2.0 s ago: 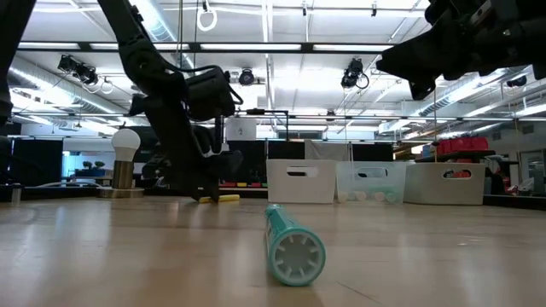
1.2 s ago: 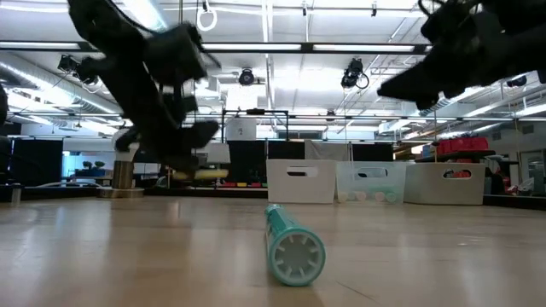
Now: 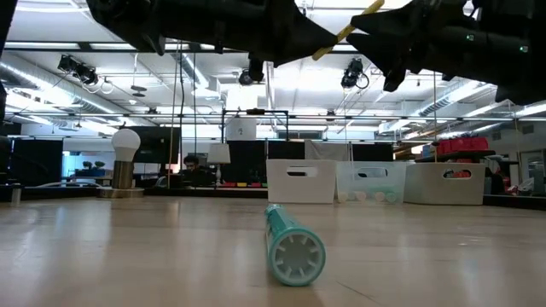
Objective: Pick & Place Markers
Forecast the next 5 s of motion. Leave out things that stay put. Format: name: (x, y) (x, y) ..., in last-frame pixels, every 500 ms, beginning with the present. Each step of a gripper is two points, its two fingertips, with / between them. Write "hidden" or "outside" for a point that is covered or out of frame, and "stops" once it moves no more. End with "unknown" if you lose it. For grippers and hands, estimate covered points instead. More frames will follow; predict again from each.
yellow marker: (349, 29) (348, 31) (351, 38) (383, 93) (416, 148) hidden hidden hidden hidden hidden hidden
teal marker: (289, 242) (289, 242) (289, 242) (289, 242) (289, 242) (289, 242) (289, 242) (289, 242) (289, 242) (289, 242) (277, 240)
robot's left gripper: (333, 43)/(335, 40) (332, 48)/(335, 45) (315, 101)/(328, 91) (304, 120)/(319, 111) (304, 120)/(319, 111) (304, 120)/(319, 110) (306, 119)/(321, 108) (309, 106)/(325, 94) (265, 113)/(290, 84) (228, 220)/(291, 178) (214, 247)/(269, 232)
robot's right gripper: (350, 23)/(346, 38) (350, 25)/(348, 30) (351, 34)/(350, 35) (407, 88)/(407, 88) (419, 146)/(420, 146) (427, 178)/(429, 177) (422, 179)/(429, 177) (394, 121)/(403, 123) (426, 62)/(415, 74) (437, 62)/(426, 71) (433, 64)/(424, 72)

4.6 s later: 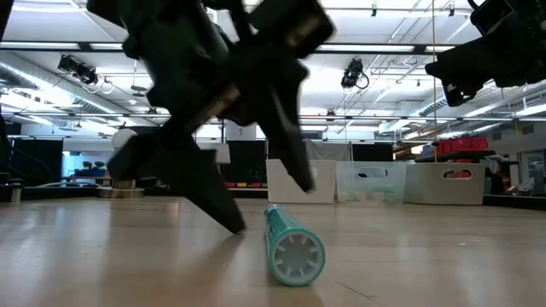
teal marker: (289, 242) (273, 240) (258, 237) (264, 237) (258, 237) (176, 228) (283, 156) (391, 84) (394, 73) (396, 67) (397, 66)
robot's left gripper: (230, 235)/(296, 196) (209, 244)/(257, 236) (207, 235)/(240, 229) (191, 235)/(240, 218) (168, 271)/(218, 256) (202, 256)/(214, 255) (350, 149)/(357, 146) (402, 74)/(407, 70) (404, 62)/(411, 56) stops
robot's right gripper: (436, 61)/(426, 70) (433, 63)/(424, 72) (433, 64)/(424, 73) (434, 69)/(425, 77) (435, 73)/(425, 80) (435, 77)/(426, 84) (426, 109)/(419, 115) (412, 42)/(397, 62) (419, 41)/(407, 54) (416, 40)/(409, 48) (423, 25)/(406, 43)

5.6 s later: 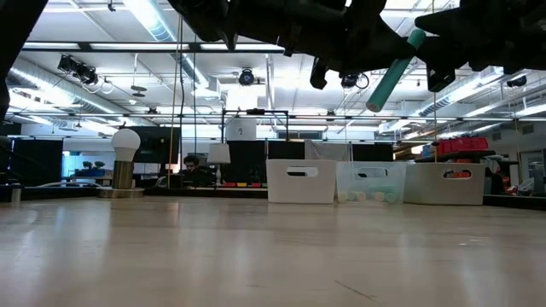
teal marker: (396, 71) (390, 85) (375, 101) (362, 162) (364, 179) (367, 195) stops
robot's left gripper: (402, 62)/(410, 56) (396, 72)/(409, 62) (315, 110)/(337, 109) (320, 110)/(339, 108) (320, 110)/(340, 107) (320, 110)/(340, 108) (304, 122)/(318, 124) (317, 114)/(323, 114) (330, 117)/(330, 117) (301, 85)/(301, 85) (230, 61)/(230, 61)
robot's right gripper: (416, 23)/(401, 41) (402, 45)/(399, 48) (369, 75)/(371, 75) (353, 145)/(355, 145) (354, 165)/(360, 168) (368, 137)/(375, 139) (408, 113)/(406, 118) (452, 27)/(452, 27) (450, 36)/(450, 36) (433, 82)/(433, 82) (433, 88)/(433, 88)

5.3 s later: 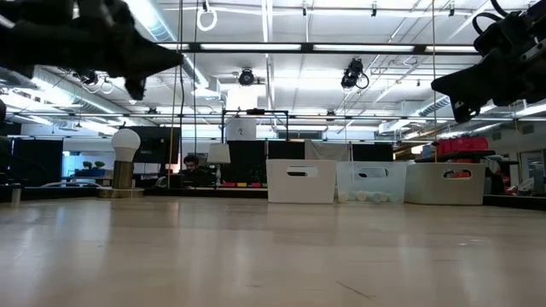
robot's left gripper: (186, 58)/(186, 58) (158, 68)/(157, 68) (153, 107)/(153, 107) (143, 73)/(142, 72) (146, 79)/(145, 77) stops
robot's right gripper: (433, 88)/(433, 88) (433, 88)/(433, 88) (433, 88)/(433, 88) (433, 88)/(433, 88) (433, 88)/(433, 88) (433, 88)/(433, 88) (442, 68)/(442, 68) (436, 73)/(436, 73) stops

